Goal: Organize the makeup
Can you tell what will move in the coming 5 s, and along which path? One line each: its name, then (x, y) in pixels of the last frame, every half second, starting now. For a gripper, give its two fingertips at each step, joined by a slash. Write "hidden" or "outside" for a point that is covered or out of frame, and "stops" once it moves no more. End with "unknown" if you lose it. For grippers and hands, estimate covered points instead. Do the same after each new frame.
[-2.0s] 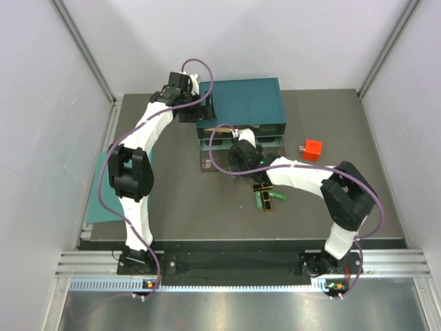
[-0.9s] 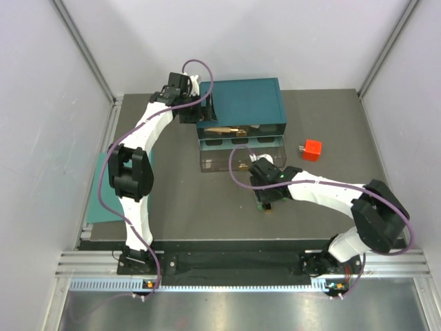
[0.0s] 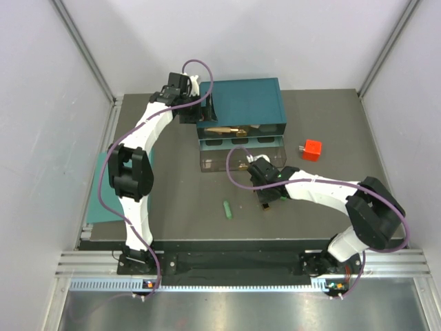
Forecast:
green lip balm tube: (227, 210) (205, 214) (185, 217) (167, 219) (151, 219) (151, 219) (154, 219) (158, 219) (156, 219) (158, 219) (160, 220)
black and gold lipstick: (264, 199) hidden (254, 150) (255, 146) (254, 142) (252, 143) stops
robot's left gripper: (197, 123)/(216, 121) (187, 122)/(208, 121) (164, 154)/(186, 148) (160, 202)/(182, 193) (149, 220)/(170, 209) (148, 223)/(170, 217) (161, 220)/(176, 216) (167, 211)/(180, 208) (160, 196)/(178, 191) (151, 211)/(169, 205) (156, 218)/(170, 213)
robot's right gripper: (261, 199)/(265, 198) (243, 152)/(247, 150) (250, 149)/(254, 148) (253, 145)/(256, 144) (252, 140)/(255, 139) (250, 141)/(256, 140) (250, 142)/(256, 141) (247, 143)/(255, 142) (243, 96)/(254, 95) (251, 103)/(261, 103) (254, 101)/(264, 102)

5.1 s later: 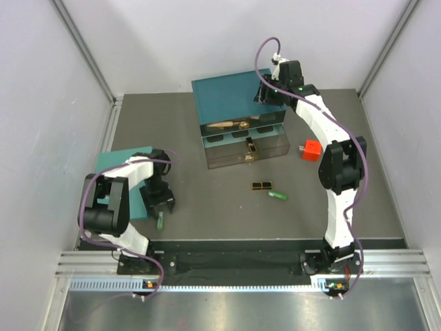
teal makeup organizer box: (238, 108) (238, 108) (238, 108) (238, 108) (238, 108) (238, 108) (238, 108) (227, 108) stops
clear drawer with gold knob: (247, 148) (247, 148) (247, 148) (247, 148) (247, 148) (247, 148) (246, 148) (232, 149) (227, 150) stops
green lip balm tube: (160, 221) (165, 221) (179, 175) (211, 147) (217, 146) (220, 148) (223, 150) hidden hidden hidden (213, 148)
robot's left gripper: (157, 218)/(170, 213) (165, 219)/(166, 219) (177, 172)/(179, 171) (211, 139)/(214, 138) (213, 139)/(218, 138) (209, 139)/(220, 138) (223, 139)/(235, 140) (250, 163)/(260, 169) (247, 181)/(256, 191) (252, 184)/(260, 195) (256, 179)/(264, 190)
robot's right gripper: (255, 100)/(266, 101) (259, 100)/(269, 101) (259, 100)/(270, 101) (264, 94)/(276, 95) (277, 101)/(289, 104) (275, 102)/(287, 104) (271, 105)/(283, 106) (258, 109)/(269, 109) (256, 111)/(268, 113) (287, 92)/(299, 97) (291, 100)/(303, 105)

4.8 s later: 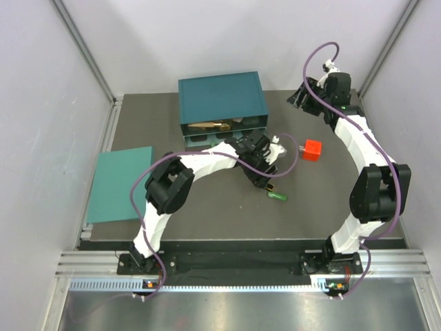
green lip balm tube: (277, 196) (276, 198) (276, 198) (276, 200) (275, 205) (273, 213) (269, 225) (264, 241) (262, 248) stops
black and gold lipstick: (265, 185) (265, 186) (265, 186) (263, 184) hidden (234, 146) (239, 148) stops
robot's left gripper: (257, 178)/(265, 188) (260, 179)/(268, 190) (266, 183)/(271, 190) (265, 181)/(268, 185) (259, 151)/(263, 155) (233, 134)/(238, 136) (230, 140)/(241, 146) (228, 136)/(244, 144) (219, 125)/(237, 134) (212, 145)/(229, 153) (211, 152)/(228, 160)
robot's right gripper: (289, 100)/(301, 105) (292, 100)/(304, 105) (292, 100)/(303, 104) (292, 102)/(303, 107) (291, 108)/(303, 112) (286, 130)/(299, 132) (263, 196)/(275, 189) (264, 232)/(276, 223) (264, 235)/(273, 227) (257, 244)/(261, 236) (256, 249)/(258, 244)

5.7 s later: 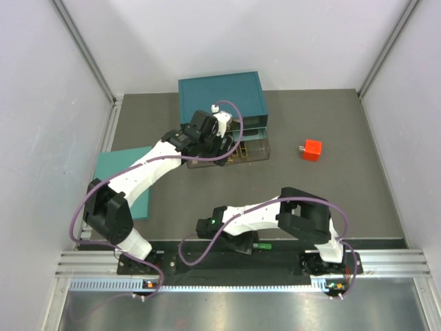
green lip balm tube: (262, 246) (261, 246) (260, 246) (261, 246) (263, 246) (263, 246) (244, 229) (237, 179) (231, 156) (223, 154) (221, 158)
robot's left gripper: (210, 151)/(226, 160) (208, 149)/(225, 157) (206, 142)/(223, 149) (204, 141)/(221, 148) (199, 140)/(217, 147) (198, 135)/(216, 142) (196, 135)/(214, 141) (188, 126)/(207, 131) (179, 122)/(199, 127) (179, 119)/(199, 123) (174, 108)/(194, 108)
robot's right gripper: (256, 248)/(258, 240) (257, 245)/(257, 244) (249, 241)/(249, 241) (253, 246)/(254, 240) (256, 248)/(258, 242) (257, 244)/(257, 242) (237, 230)/(238, 229) (236, 167)/(237, 166) (229, 136)/(230, 136) (222, 140)/(234, 133) (235, 154)/(248, 148)

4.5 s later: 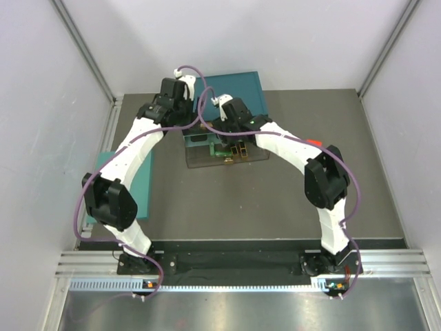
clear drawer with gold knob: (227, 150) (227, 150) (227, 150) (227, 147) (226, 141) (226, 136) stops
green lip balm tube: (223, 154) (221, 158) (221, 158) (221, 155) (220, 147) (220, 141) (220, 140) stops
black and gold lipstick: (233, 148) hidden hidden hidden hidden hidden hidden hidden hidden (232, 136) (232, 136)
robot's left gripper: (179, 118)/(199, 122) (174, 109)/(194, 109) (175, 114)/(193, 111) (177, 113)/(195, 110) (178, 113)/(196, 110) (179, 113)/(197, 110) (180, 113)/(198, 111) (180, 114)/(198, 111) (180, 114)/(198, 111) (176, 112)/(197, 109) (155, 99)/(177, 92)
robot's right gripper: (222, 141)/(235, 134) (236, 155)/(249, 149) (239, 168)/(239, 168) (237, 159)/(237, 159) (233, 149)/(233, 149) (233, 144)/(233, 144) (232, 143)/(233, 143) (233, 138)/(234, 138) (236, 137)/(236, 137) (249, 128)/(250, 128) (278, 113)/(305, 118)

